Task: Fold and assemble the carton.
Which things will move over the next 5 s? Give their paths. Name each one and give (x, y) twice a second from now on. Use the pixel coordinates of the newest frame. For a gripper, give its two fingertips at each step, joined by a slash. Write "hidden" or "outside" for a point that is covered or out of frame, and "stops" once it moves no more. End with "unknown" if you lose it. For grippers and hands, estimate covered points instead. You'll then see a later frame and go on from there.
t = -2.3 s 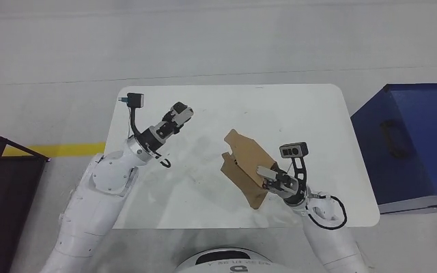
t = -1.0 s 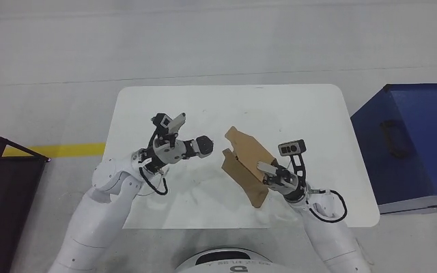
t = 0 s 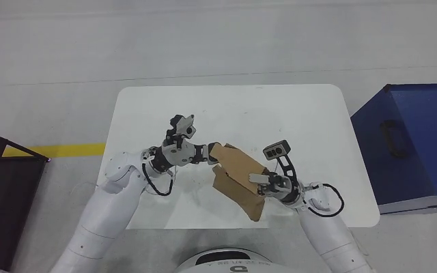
brown cardboard carton: (241, 178) (242, 180) (243, 183) (244, 184) (247, 181) (247, 185) (250, 181) (250, 182) (249, 184) (250, 182) (255, 179)
robot's left gripper: (224, 152)/(191, 116) (219, 151)/(175, 109) (238, 170)/(200, 121) (238, 172)/(203, 128) (228, 170)/(188, 128) (244, 179)/(222, 142) (230, 161)/(198, 127) (216, 147)/(195, 120) (236, 161)/(218, 133) (234, 155)/(215, 132) (226, 158)/(187, 120)
robot's right gripper: (248, 176)/(248, 177) (257, 178)/(257, 178) (257, 180)/(256, 181) (256, 181)/(256, 181) (263, 176)/(262, 176) (256, 180)/(256, 180) (262, 177)/(262, 178) (260, 177)/(260, 177) (261, 180)/(260, 180) (262, 178)/(261, 178) (267, 175)/(267, 175)

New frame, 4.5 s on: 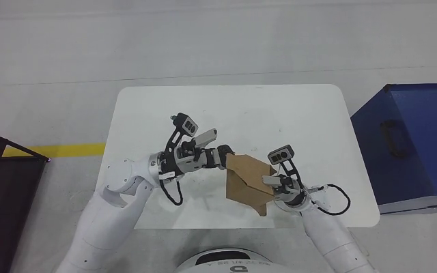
robot's left gripper: (234, 155)/(215, 132) (226, 158)/(187, 120) (248, 174)/(219, 133) (250, 179)/(230, 139) (247, 171)/(244, 159) (234, 176)/(234, 167) (230, 177)/(232, 164) (227, 184)/(230, 161) (229, 190)/(235, 168) (228, 192)/(237, 172) (228, 192)/(237, 172)

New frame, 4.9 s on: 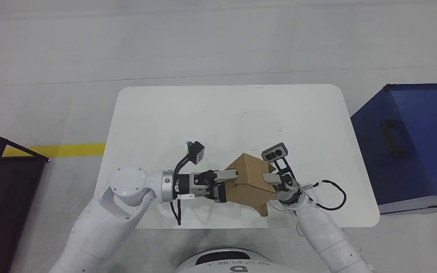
brown cardboard carton: (249, 182) (252, 180) (252, 178) (250, 175) (249, 173) (244, 175) (248, 176) (241, 171) (245, 175) (255, 170) (258, 166)
robot's left gripper: (228, 193)/(237, 173) (229, 192)/(240, 172) (230, 193)/(242, 175) (229, 189)/(240, 169) (220, 184)/(228, 165) (227, 185)/(240, 169) (215, 176)/(222, 157) (202, 158)/(197, 135) (197, 152)/(189, 128) stops
robot's right gripper: (263, 176)/(262, 176) (264, 173)/(263, 173) (263, 170)/(262, 170) (264, 168)/(263, 169) (262, 167)/(262, 167) (255, 170)/(254, 170) (260, 171)/(259, 171) (244, 166)/(243, 166) (232, 176)/(232, 176) (244, 173)/(245, 173) (234, 166)/(264, 152)

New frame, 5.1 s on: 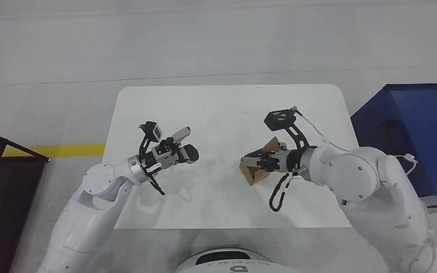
brown cardboard carton: (259, 164) (259, 164) (259, 164) (252, 162) (249, 161) (250, 159) (251, 159) (249, 159) (248, 158) (249, 153) (247, 149)
robot's left gripper: (197, 152)/(189, 128) (197, 152)/(189, 128) (197, 152)/(189, 128) (197, 152)/(189, 128) (197, 152)/(189, 128) (197, 152)/(189, 128) (198, 153)/(191, 130) (191, 161)/(215, 158) (211, 153)/(239, 158) (229, 158)/(243, 161) (239, 157)/(239, 157)
robot's right gripper: (241, 163)/(276, 151) (269, 176)/(288, 187) (260, 171)/(273, 181) (263, 166)/(264, 166) (259, 158)/(263, 160) (253, 164)/(260, 167) (257, 163)/(262, 165) (255, 153)/(264, 161) (261, 161)/(269, 167) (255, 164)/(263, 168) (257, 162)/(265, 166)

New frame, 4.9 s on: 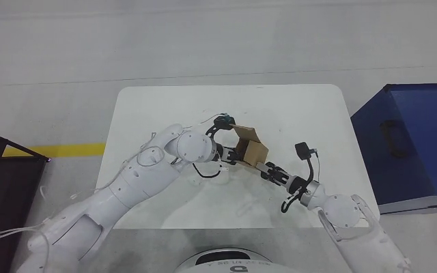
brown cardboard carton: (250, 149) (241, 150) (239, 151) (239, 153) (241, 160) (242, 161) (228, 164) (214, 170) (215, 169) (221, 165) (241, 156)
robot's left gripper: (240, 158)/(240, 158) (217, 152)/(238, 161) (187, 156)/(215, 167) (186, 166)/(214, 178) (177, 163)/(205, 173) (177, 165)/(205, 175) (177, 164)/(205, 173) (168, 163)/(196, 170) (168, 173)/(198, 185) (177, 153)/(207, 167) (211, 135)/(240, 152)
robot's right gripper: (255, 163)/(263, 167) (279, 144)/(282, 151) (261, 114)/(272, 116) (238, 110)/(251, 115) (232, 154)/(251, 152) (232, 151)/(255, 147) (242, 148)/(253, 152) (227, 155)/(239, 157) (225, 155)/(238, 157) (232, 159)/(244, 161) (263, 155)/(272, 158)

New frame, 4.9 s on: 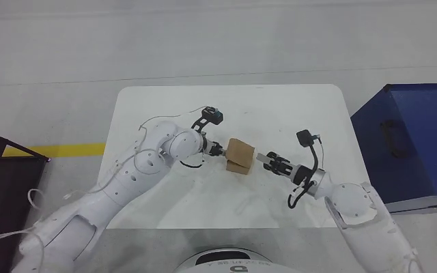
brown cardboard carton: (240, 156) (244, 156) (249, 156) (249, 155) (247, 155) (246, 154) stops
robot's left gripper: (202, 138)/(231, 155) (203, 130)/(233, 142) (209, 140)/(237, 150) (210, 139)/(239, 150) (212, 137)/(240, 146) (222, 128)/(223, 101) (232, 142)/(240, 117) (234, 144)/(247, 121) (232, 147)/(247, 125) (232, 147)/(248, 126) (227, 146)/(243, 125)
robot's right gripper: (256, 156)/(265, 158) (266, 156)/(279, 163) (251, 155)/(262, 162) (251, 156)/(262, 162) (249, 154)/(257, 160) (251, 153)/(260, 160) (248, 154)/(258, 160) (247, 155)/(257, 161) (245, 157)/(255, 161) (245, 159)/(254, 162) (245, 161)/(253, 164)

